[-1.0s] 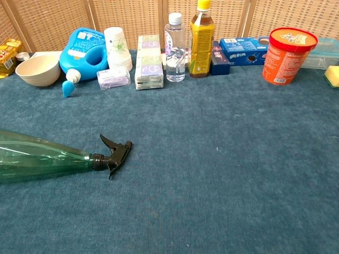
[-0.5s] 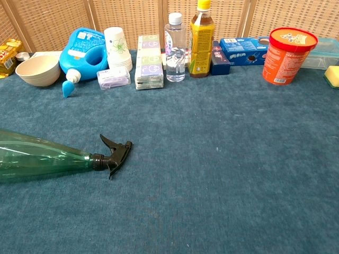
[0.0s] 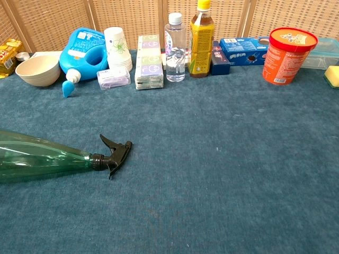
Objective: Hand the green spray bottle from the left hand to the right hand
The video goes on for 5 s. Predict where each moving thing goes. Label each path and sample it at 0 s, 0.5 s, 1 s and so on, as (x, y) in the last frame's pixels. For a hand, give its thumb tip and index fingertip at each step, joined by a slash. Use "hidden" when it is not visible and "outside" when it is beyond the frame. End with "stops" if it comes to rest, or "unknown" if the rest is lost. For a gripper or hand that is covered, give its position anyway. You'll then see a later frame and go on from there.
green spray bottle: (52, 157) (52, 157) (51, 152) (53, 129) (19, 68) (33, 40) (96, 29) (169, 29) (194, 34) (197, 35) (198, 35)
left robot hand: outside (0, 177)/(23, 120) (2, 178)/(28, 134) (10, 160)/(30, 116) (2, 100)/(16, 55) (32, 69)/(56, 28) (99, 38)/(126, 9) (178, 34)/(189, 1) (204, 42)/(211, 4) (206, 44)/(213, 6) (207, 44)/(214, 6)

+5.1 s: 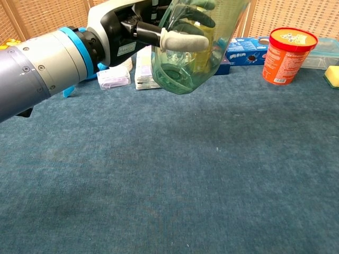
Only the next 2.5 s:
green spray bottle: (199, 35) (203, 36) (182, 32) (260, 54) (281, 52) (300, 54)
left robot hand: (208, 43)/(215, 5) (208, 53)/(208, 3) (182, 40)/(179, 6) (85, 33)/(83, 7) (7, 41)/(0, 13) outside

